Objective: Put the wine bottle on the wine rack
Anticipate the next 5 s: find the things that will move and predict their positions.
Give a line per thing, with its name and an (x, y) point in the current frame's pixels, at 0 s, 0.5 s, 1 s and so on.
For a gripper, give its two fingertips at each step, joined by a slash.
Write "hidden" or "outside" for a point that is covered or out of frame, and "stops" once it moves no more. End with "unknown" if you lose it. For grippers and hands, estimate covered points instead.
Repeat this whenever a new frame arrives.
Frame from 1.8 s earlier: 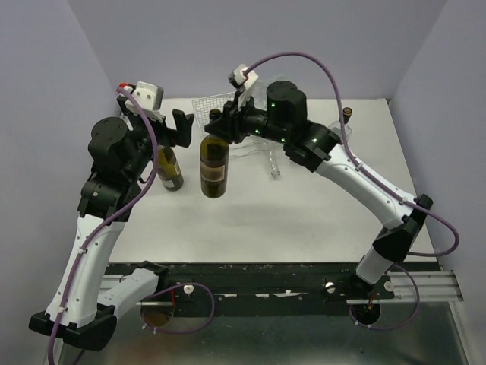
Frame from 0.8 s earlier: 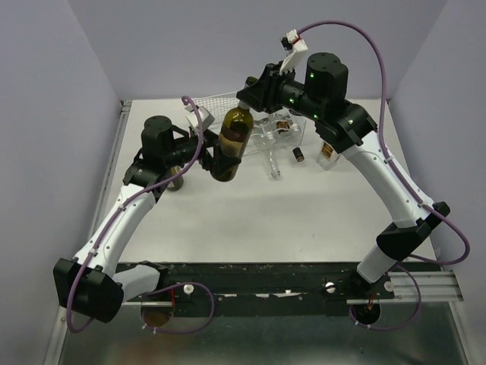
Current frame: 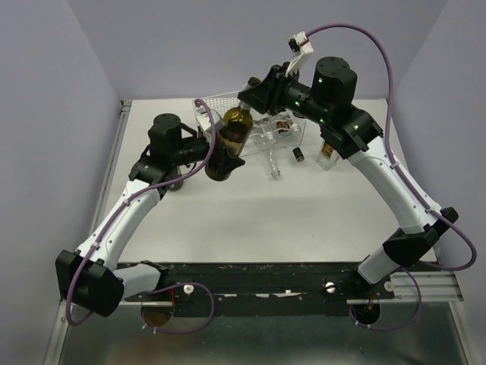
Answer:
green wine bottle with brown label: (231, 138) (229, 146) (237, 163) (241, 170) (242, 169) (243, 169) (244, 169) (244, 168) (245, 165) (253, 159) (254, 164)
robot's left gripper: (232, 141)/(244, 159) (224, 143)/(236, 165) (224, 158)/(231, 182) (229, 157)/(232, 182) (229, 155)/(231, 179) (232, 153)/(232, 177) (233, 154)/(233, 177) (232, 152)/(232, 176) (232, 154)/(231, 178) (229, 138)/(234, 166) (214, 127)/(233, 153)
robot's right gripper: (240, 94)/(246, 92) (251, 92)/(275, 87) (258, 115)/(281, 108) (261, 141)/(283, 133) (262, 171)/(279, 163) (261, 184)/(276, 178) (263, 189)/(271, 185) (260, 190)/(274, 183) (263, 192)/(269, 188) (275, 184)/(283, 181) (276, 197)/(283, 194)

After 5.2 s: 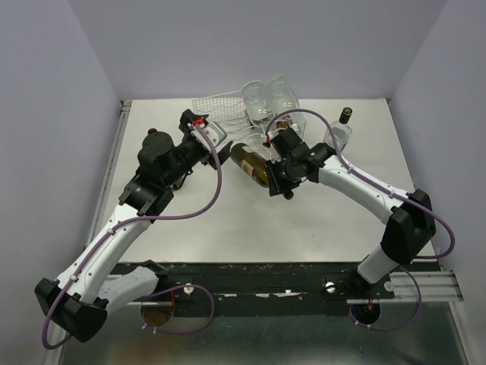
green wine bottle with brown label: (254, 167) (249, 160) (244, 150) (237, 134) (232, 129) (232, 130) (233, 130) stops
robot's left gripper: (209, 116)/(232, 141) (202, 111)/(227, 134) (202, 112)/(227, 134) (203, 110)/(228, 132) (202, 110)/(227, 132) (200, 112)/(225, 134) (188, 109)/(216, 129) (158, 100)/(194, 114) (123, 90)/(165, 99) (123, 117)/(163, 123) (120, 127)/(159, 133)
robot's right gripper: (272, 193)/(279, 190) (263, 185)/(270, 183) (252, 177)/(259, 176) (241, 163)/(248, 162) (235, 156)/(242, 156) (226, 148)/(241, 148) (227, 138)/(244, 138) (191, 132)/(207, 124) (156, 137)/(168, 121) (141, 149)/(155, 132) (147, 147)/(153, 140)

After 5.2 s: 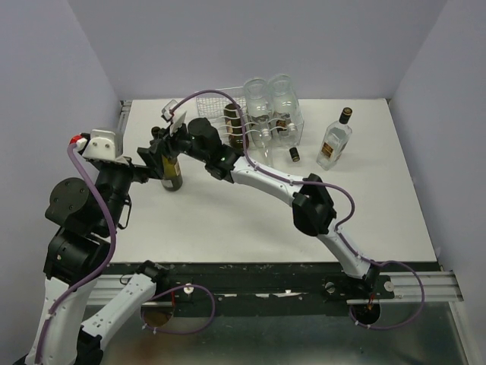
green wine bottle with white label: (167, 164) (197, 166) (231, 176) (231, 185) (232, 188) (232, 180) (239, 174) (245, 171) (247, 169) (245, 172) (243, 174)
robot's left gripper: (122, 133)/(160, 138) (143, 152)/(177, 167) (208, 175)/(225, 198) (229, 190)/(237, 215) (232, 190)/(238, 213) (234, 182)/(239, 208) (233, 157)/(240, 185) (237, 148)/(238, 171) (242, 146)/(240, 164) (241, 148)/(238, 166) (242, 150)/(239, 169)
robot's right gripper: (150, 144)/(156, 138) (180, 141)/(186, 135) (228, 148)/(235, 141) (231, 160)/(237, 154) (235, 153)/(240, 146) (242, 154)/(248, 146) (270, 158)/(286, 145) (272, 165)/(295, 156) (264, 198)/(286, 187) (262, 209)/(269, 205) (262, 212)/(268, 208)

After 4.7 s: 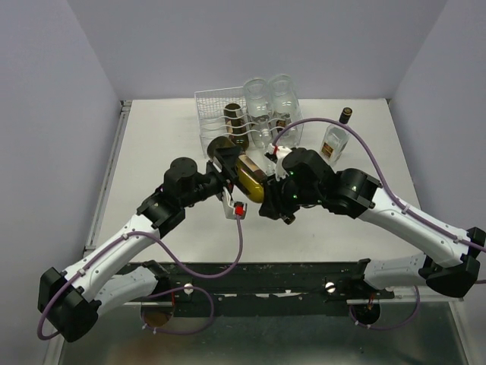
green wine bottle with white label: (244, 173) (243, 175) (253, 162) (247, 162) (231, 173) (220, 169) (217, 165) (216, 155) (214, 141) (212, 132) (212, 132)
robot's left gripper: (242, 149)/(238, 167) (242, 151)/(239, 170) (234, 152)/(233, 174) (200, 132)/(224, 158) (180, 154)/(210, 169) (169, 170)/(199, 180) (165, 173)/(194, 184) (172, 167)/(202, 178) (159, 157)/(191, 166) (164, 157)/(196, 165) (167, 156)/(199, 165)
robot's right gripper: (260, 211)/(270, 206) (262, 212)/(269, 208) (265, 202)/(273, 199) (257, 198)/(265, 196) (238, 207)/(246, 206) (225, 201)/(233, 200) (222, 196)/(230, 195) (221, 187)/(229, 186) (217, 169)/(224, 168) (205, 158)/(212, 159) (202, 155)/(213, 158)

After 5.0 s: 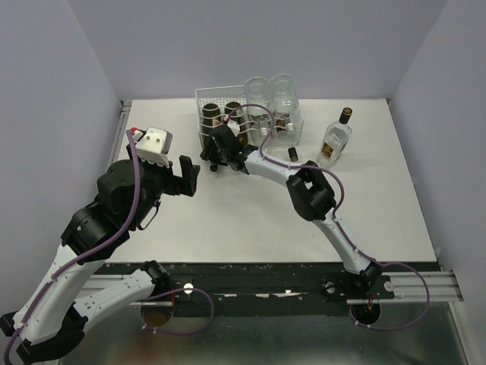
clear square bottle with black cap: (334, 142) (334, 142) (334, 142) (334, 142) (334, 142) (334, 142) (334, 142) (322, 163) (304, 194) (285, 195) (272, 195)
robot's left gripper: (167, 157)/(199, 166) (165, 159)/(197, 169) (159, 162)/(192, 171) (170, 167)/(200, 179) (176, 170)/(204, 183) (176, 168)/(205, 182) (179, 167)/(208, 181) (208, 172)/(232, 187) (246, 191)/(261, 212) (254, 194)/(267, 219) (251, 200)/(261, 225)
robot's right gripper: (202, 155)/(213, 159) (202, 149)/(220, 154) (216, 140)/(238, 141) (290, 127)/(319, 127) (337, 138)/(364, 142) (337, 122)/(357, 126) (340, 118)/(349, 120) (346, 136)/(355, 138) (322, 172)/(329, 176) (297, 172)/(301, 174) (294, 170)/(295, 169)

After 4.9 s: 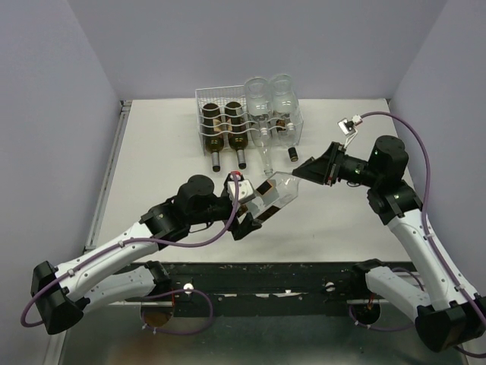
clear square bottle with black cap: (272, 195) (272, 194) (266, 199) (260, 212) (259, 219) (260, 221) (259, 220) (260, 221) (258, 212) (267, 194) (274, 181)
robot's left gripper: (251, 198)/(262, 225) (252, 201)/(260, 223) (238, 194)/(245, 217) (233, 194)/(232, 214) (237, 195)/(233, 213) (239, 197)/(234, 215) (241, 196)/(237, 214) (242, 199)/(238, 217) (243, 193)/(239, 217) (242, 188)/(242, 214) (232, 186)/(239, 215)
robot's right gripper: (294, 171)/(296, 170) (295, 170)/(296, 168) (306, 173)/(318, 167) (307, 185)/(320, 174) (298, 213)/(307, 198) (286, 235)/(296, 221) (278, 250)/(286, 236) (281, 252)/(285, 247) (282, 248)/(286, 243) (290, 227)/(296, 223) (292, 219)/(298, 214)

